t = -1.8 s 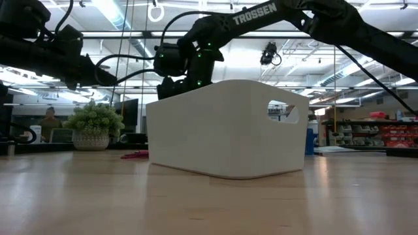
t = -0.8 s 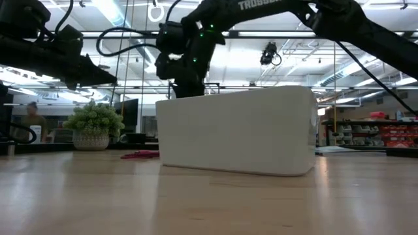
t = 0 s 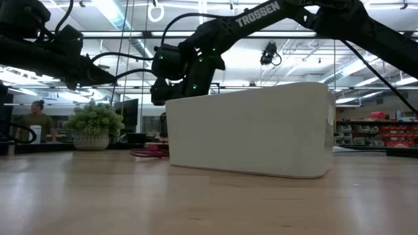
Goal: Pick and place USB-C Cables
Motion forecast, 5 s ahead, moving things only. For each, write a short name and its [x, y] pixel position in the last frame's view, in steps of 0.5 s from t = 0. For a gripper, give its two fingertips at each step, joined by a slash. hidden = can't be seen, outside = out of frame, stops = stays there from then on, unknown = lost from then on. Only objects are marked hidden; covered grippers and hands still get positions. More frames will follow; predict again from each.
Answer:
white plastic bin: [251, 131] [251, 131] [250, 131] [249, 131] [249, 131] [263, 131] [273, 130] stops
red coiled USB-C cable: [155, 153] [159, 153] [162, 154] [165, 154] [165, 154] [167, 154] [168, 154] [168, 154] [169, 154] [171, 154] [174, 154]
right gripper: [176, 153]/[181, 152] [183, 153]/[187, 152] [190, 153]/[194, 152] [194, 146]/[198, 146] [183, 143]/[187, 143] [187, 154]/[191, 152] [179, 148]/[184, 147] [156, 135]/[162, 135] [139, 134]/[148, 134] [154, 156]/[159, 153] [158, 154]/[163, 152]

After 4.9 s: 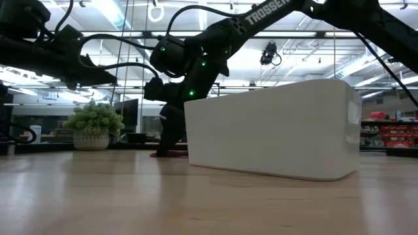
red coiled USB-C cable: [174, 154] [174, 154] [175, 153] [176, 153] [180, 146] [187, 121] [195, 96] [212, 71] [245, 52] hidden hidden
right gripper: [157, 157]/[162, 154] [160, 145]/[165, 144] [162, 139]/[169, 138] [167, 152]/[172, 150] [170, 151]/[174, 149] [172, 125]/[177, 125] [175, 100]/[179, 100] [188, 79]/[192, 80] [218, 62]/[223, 61] [241, 76]/[246, 75] [252, 104]/[258, 103]

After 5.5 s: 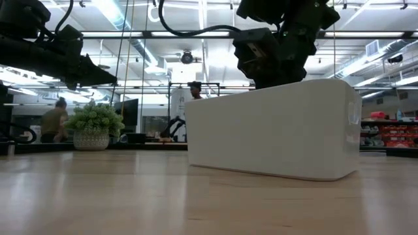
right gripper: [263, 132]/[269, 132] [250, 99]/[270, 115] outside outside outside outside outside outside outside [344, 15]/[346, 18] [342, 31]/[343, 35]

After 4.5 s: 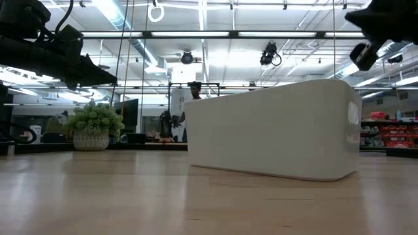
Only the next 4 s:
right gripper: [344, 15]/[346, 18] [342, 31]/[343, 35] [339, 48]/[341, 51] [338, 54]/[339, 57] stops

